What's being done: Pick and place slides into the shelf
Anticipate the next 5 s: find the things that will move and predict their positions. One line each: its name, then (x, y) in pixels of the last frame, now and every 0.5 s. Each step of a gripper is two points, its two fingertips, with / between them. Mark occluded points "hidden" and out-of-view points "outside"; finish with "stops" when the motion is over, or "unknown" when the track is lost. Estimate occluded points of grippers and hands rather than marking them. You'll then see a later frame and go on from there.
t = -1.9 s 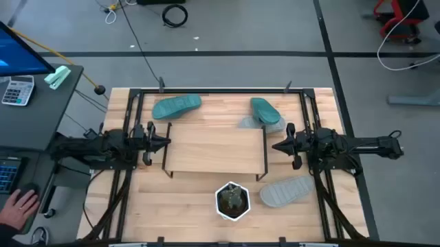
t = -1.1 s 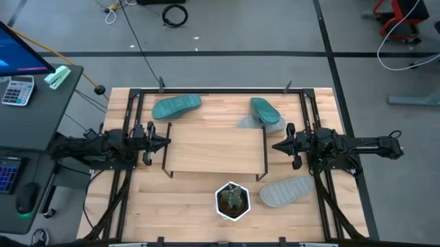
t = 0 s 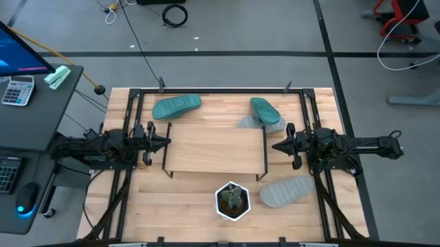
robot's left gripper: (171, 141)/(171, 142) (171, 141)/(171, 142) (171, 141)/(171, 142) (171, 141)/(171, 142) (171, 141)/(171, 142) (171, 141)/(171, 142) (171, 141)/(171, 142) (170, 141)/(170, 141) (167, 131)/(166, 132) (134, 101)/(133, 105) (140, 100)/(140, 102)
robot's right gripper: (272, 147)/(271, 147) (272, 147)/(271, 147) (272, 147)/(271, 147) (272, 147)/(271, 147) (272, 147)/(271, 147) (272, 147)/(271, 147) (272, 147)/(271, 147) (272, 145)/(272, 145) (273, 139)/(273, 139) (292, 112)/(291, 112) (280, 104)/(281, 100)

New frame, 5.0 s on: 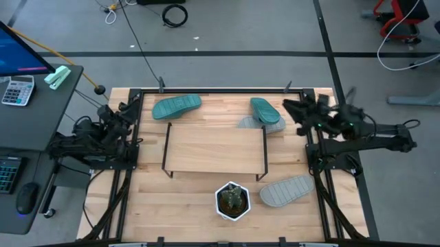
teal slide sandal: (265, 112) (265, 112) (265, 112) (265, 112) (265, 111) (263, 108) (254, 89) (245, 99) (240, 117) (236, 121) (232, 125)
robot's left gripper: (140, 100)/(140, 102) (156, 97)/(160, 102) (158, 89)/(164, 94) (161, 89)/(167, 95) (161, 90)/(167, 95) (161, 91)/(167, 95) (163, 94)/(169, 99) (170, 100)/(174, 106) (175, 111)/(177, 118) (187, 126)/(187, 132) (203, 129)/(203, 135)
robot's right gripper: (280, 104)/(281, 100) (278, 113)/(281, 109) (283, 136)/(283, 127) (274, 131)/(276, 115) (270, 124)/(273, 111) (274, 111)/(275, 110) (270, 80)/(271, 79) (266, 97)/(266, 96) (248, 105)/(248, 104) (249, 108)/(248, 107) (247, 110)/(246, 109)

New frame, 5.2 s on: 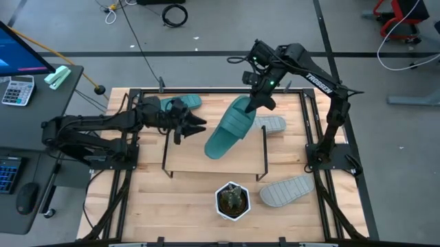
teal slide sandal: (231, 127) (232, 124) (231, 121) (231, 119) (227, 118) (226, 116) (227, 112) (230, 106) (239, 113) (247, 115) (251, 118)
robot's left gripper: (207, 123)/(206, 129) (219, 124)/(218, 132) (217, 123)/(217, 131) (213, 120)/(214, 128) (214, 120)/(215, 128) (216, 114)/(217, 117) (218, 108)/(220, 110) (218, 107)/(220, 108) (228, 109)/(231, 111) (238, 110)/(242, 111) (239, 113)/(243, 113)
robot's right gripper: (246, 113)/(245, 112) (244, 110)/(243, 109) (244, 107)/(244, 106) (245, 107)/(245, 106) (241, 105)/(241, 104) (240, 108)/(239, 107) (247, 102)/(247, 91) (262, 95)/(263, 83) (274, 99)/(275, 87) (278, 100)/(279, 86) (279, 98)/(280, 85)

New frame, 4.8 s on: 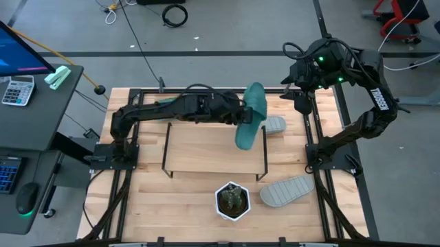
teal slide sandal: (251, 116) (252, 120) (254, 124) (255, 128) (253, 128) (253, 130) (254, 130) (251, 131) (250, 132) (250, 134) (253, 138)
robot's left gripper: (242, 114)/(246, 114) (240, 118)/(244, 118) (244, 125)/(247, 124) (247, 129)/(250, 128) (245, 128)/(249, 127) (244, 130)/(248, 130) (245, 132)/(249, 131) (242, 133)/(252, 132) (242, 137)/(253, 137) (242, 144)/(253, 146) (246, 152)/(256, 154)

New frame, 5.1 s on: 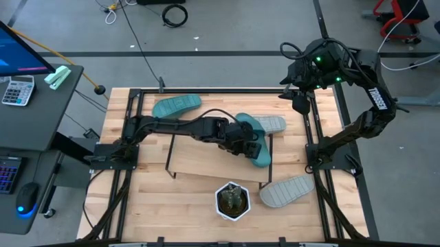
robot's left gripper: (246, 152)/(255, 154) (245, 155)/(256, 159) (240, 141)/(251, 146) (219, 113)/(231, 119) (214, 109)/(225, 115) (214, 109)/(226, 115) (215, 109)/(227, 114) (217, 108)/(228, 114) (215, 109)/(226, 115) (213, 103)/(225, 110) (213, 100)/(225, 107)
robot's right gripper: (278, 98)/(280, 85) (278, 98)/(280, 85) (271, 110)/(271, 98) (259, 114)/(258, 106) (258, 113)/(259, 106) (257, 115)/(259, 113) (250, 113)/(254, 112) (246, 119)/(250, 118) (244, 119)/(245, 119) (247, 114)/(248, 114) (257, 115)/(258, 115)

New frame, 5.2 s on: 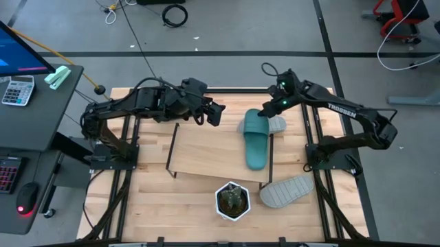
robot's left gripper: (212, 100)/(225, 106) (212, 99)/(225, 106) (212, 99)/(225, 106) (212, 98)/(224, 104) (211, 95)/(224, 102) (211, 94)/(224, 101) (211, 94)/(224, 101) (206, 90)/(219, 96) (220, 85)/(231, 92) (241, 94)/(251, 100) (259, 84)/(263, 90)
robot's right gripper: (258, 114)/(258, 114) (259, 115)/(260, 114) (259, 118)/(261, 117) (259, 120)/(262, 118) (259, 118)/(262, 116) (260, 120)/(263, 117) (260, 118)/(266, 114) (262, 115)/(266, 109) (269, 89)/(275, 82) (271, 93)/(277, 86) (272, 93)/(278, 85)

